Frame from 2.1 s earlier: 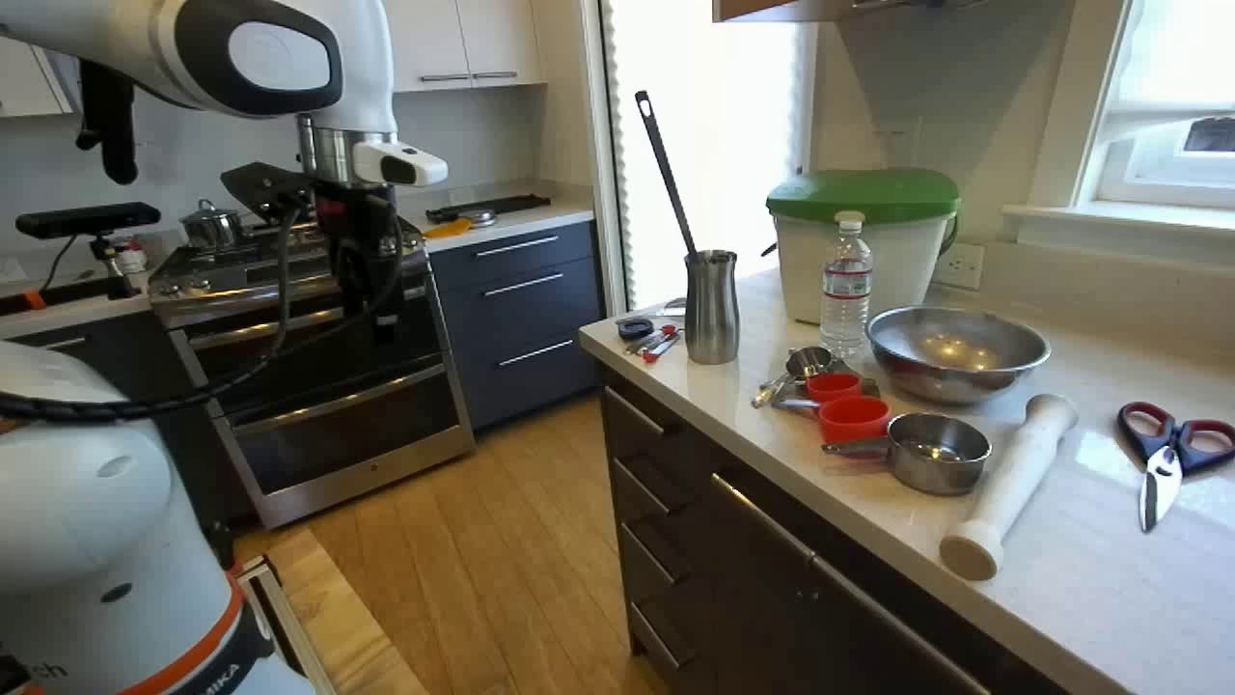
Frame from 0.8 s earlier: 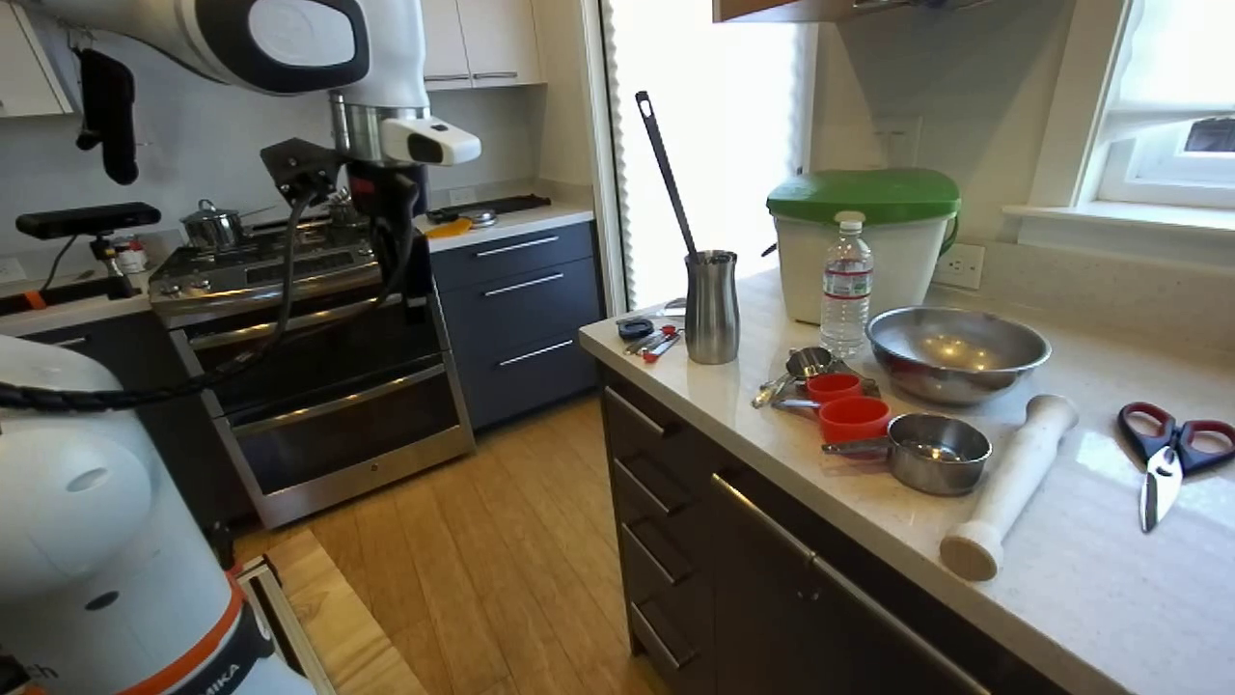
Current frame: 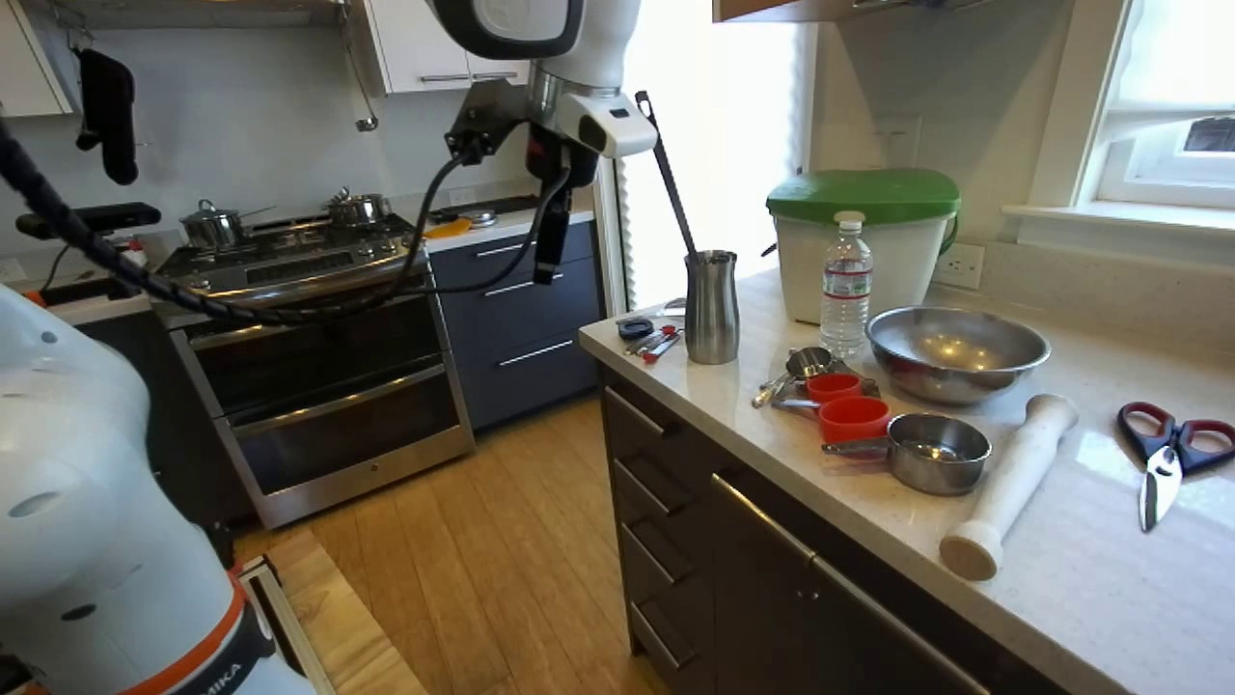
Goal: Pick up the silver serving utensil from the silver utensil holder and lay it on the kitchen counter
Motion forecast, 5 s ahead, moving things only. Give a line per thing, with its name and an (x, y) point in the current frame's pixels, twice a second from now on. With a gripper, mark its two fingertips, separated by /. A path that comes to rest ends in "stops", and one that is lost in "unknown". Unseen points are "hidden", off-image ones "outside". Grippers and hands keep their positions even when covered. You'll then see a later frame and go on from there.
gripper: (545, 285)/(549, 245) (588, 273)/(609, 229) (598, 260)/(627, 214) (610, 255)/(640, 209) (643, 260)/(678, 218) (667, 258)/(704, 221) (676, 251)/(706, 225) (680, 253)/(699, 238) (679, 254)/(693, 242) (683, 247)/(684, 246) (683, 237)/(684, 236)

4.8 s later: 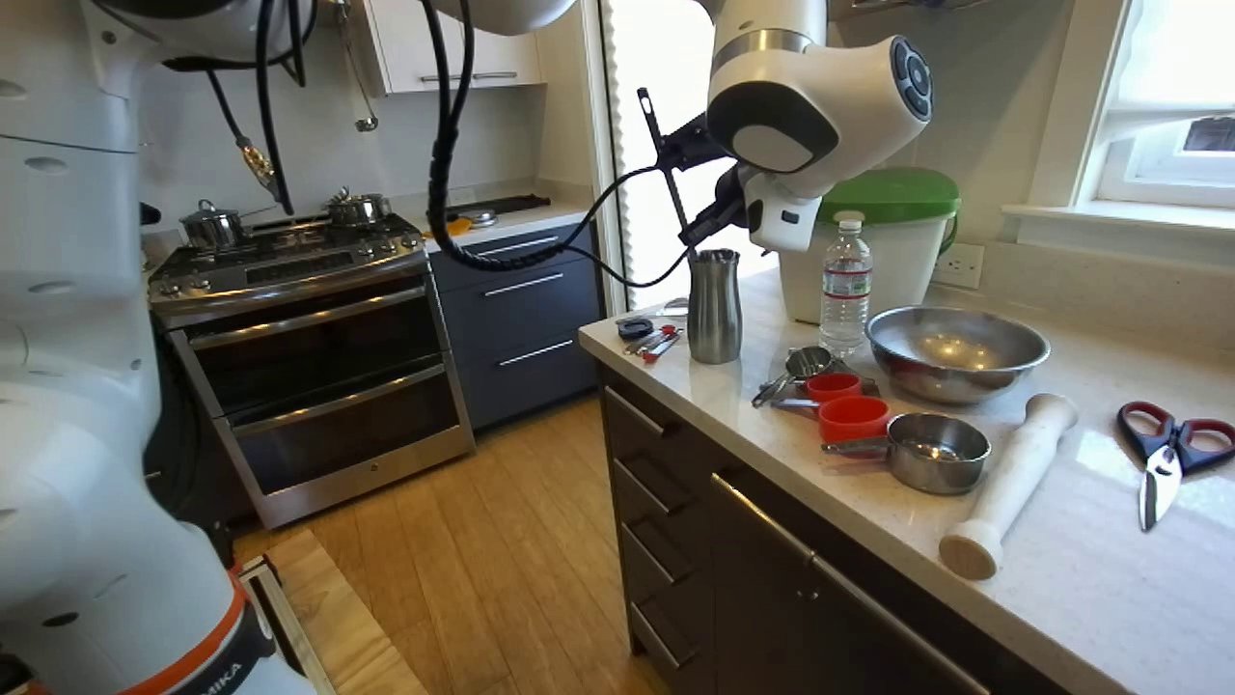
silver long-handled serving utensil: (677, 193) (679, 166) (656, 138) (644, 140) (656, 179) (660, 193) (664, 192) (683, 202) (695, 209) (703, 214) (707, 216)
gripper: (683, 244)/(684, 243) (687, 219)/(688, 218) (674, 173)/(675, 172) (647, 181)/(647, 180) (660, 219)/(661, 218) (667, 227)/(668, 226) (666, 226)/(668, 225) (683, 234)/(685, 234) (697, 240)/(698, 240) stops

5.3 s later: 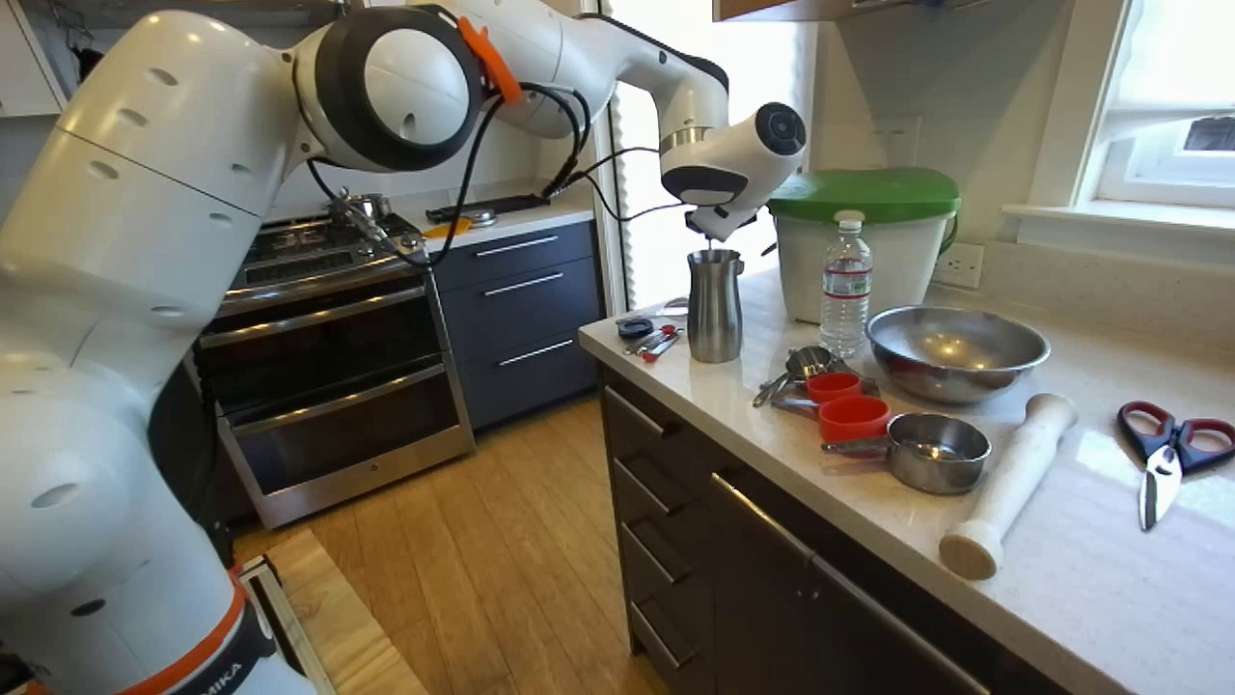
silver long-handled serving utensil: (710, 218) (706, 214) (702, 210) (697, 211) (704, 223) (711, 233) (716, 239) stops
gripper: (708, 238)/(709, 238) (710, 234)/(712, 234) (705, 229)/(707, 229) (696, 229)/(698, 229) (700, 231)/(701, 231) (717, 255)/(718, 255) (721, 259)/(723, 260) (717, 260)/(733, 261) (705, 255)/(745, 258) stops

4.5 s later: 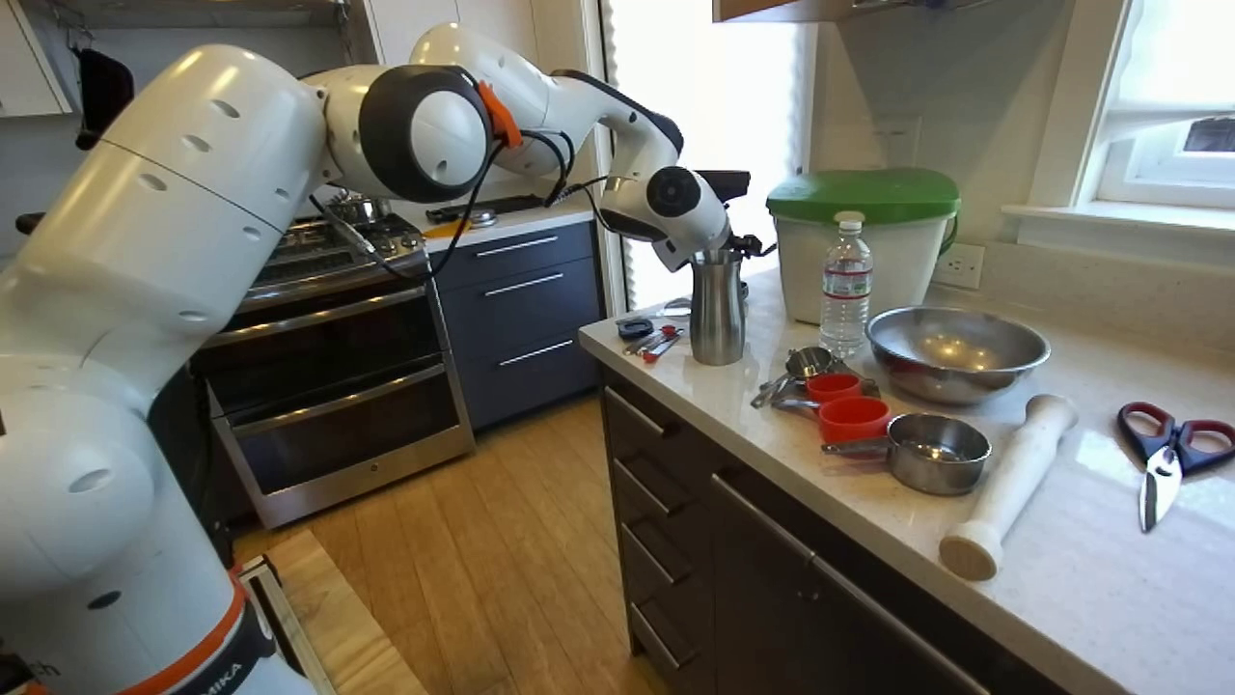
gripper: (704, 251)/(748, 254) (705, 250)/(748, 253) (706, 241)/(750, 242) (705, 229)/(749, 230) (704, 218)/(747, 217) (703, 210)/(747, 208) (700, 208)/(744, 207) (696, 214)/(740, 213) (694, 215)/(738, 215) (691, 214)/(734, 214) (697, 216)/(726, 216)

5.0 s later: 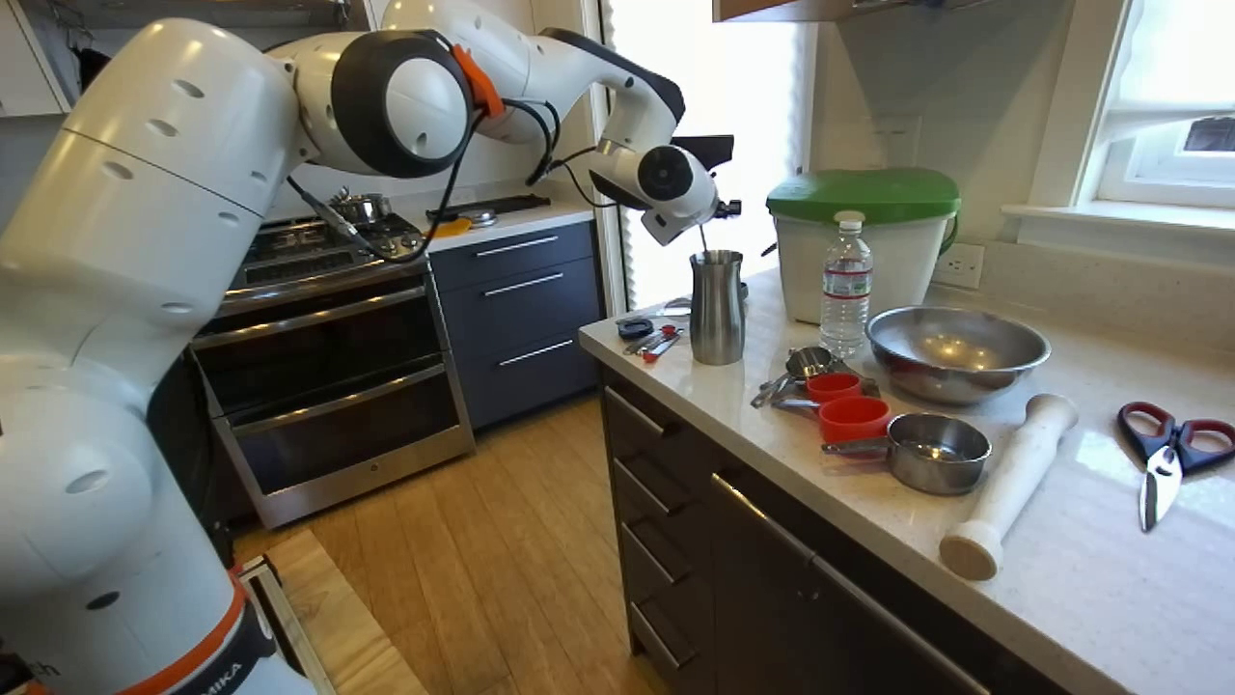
silver long-handled serving utensil: (706, 245) (703, 241) (699, 236) (704, 236) (713, 237) (707, 239) (705, 239) (706, 255) (708, 272) hidden hidden
gripper: (697, 216)/(726, 216) (710, 214)/(713, 214) (702, 215)/(704, 214) (691, 220)/(693, 220) (696, 226)/(697, 224) (687, 231)/(689, 230) (683, 230)/(684, 228) (694, 230)/(695, 229) (701, 236)/(702, 235) (707, 243)/(708, 241) (708, 244)/(710, 238)

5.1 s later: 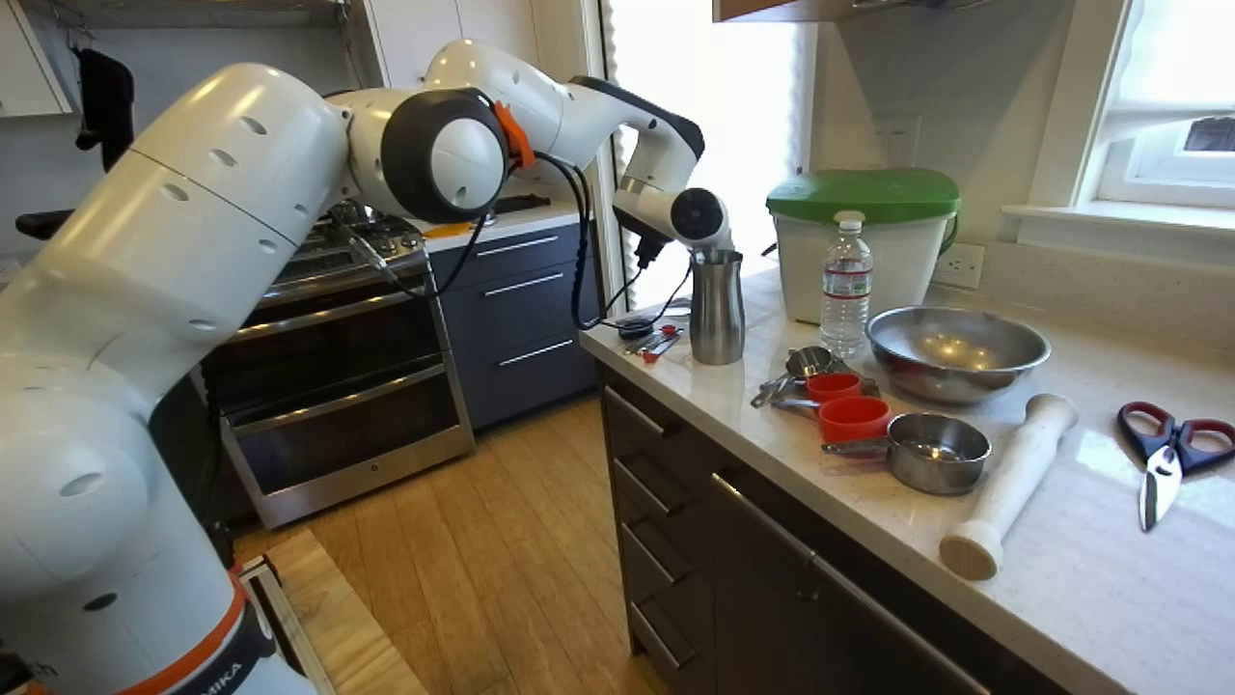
gripper: (709, 242)/(710, 239) (709, 241)/(709, 240) (708, 241)/(709, 240) (704, 242)/(705, 240) (703, 242)/(704, 241) (703, 242)/(704, 241) (699, 250)/(708, 234) (693, 259)/(716, 224) (695, 261)/(718, 225) (692, 271)/(716, 235) (691, 286)/(713, 250)

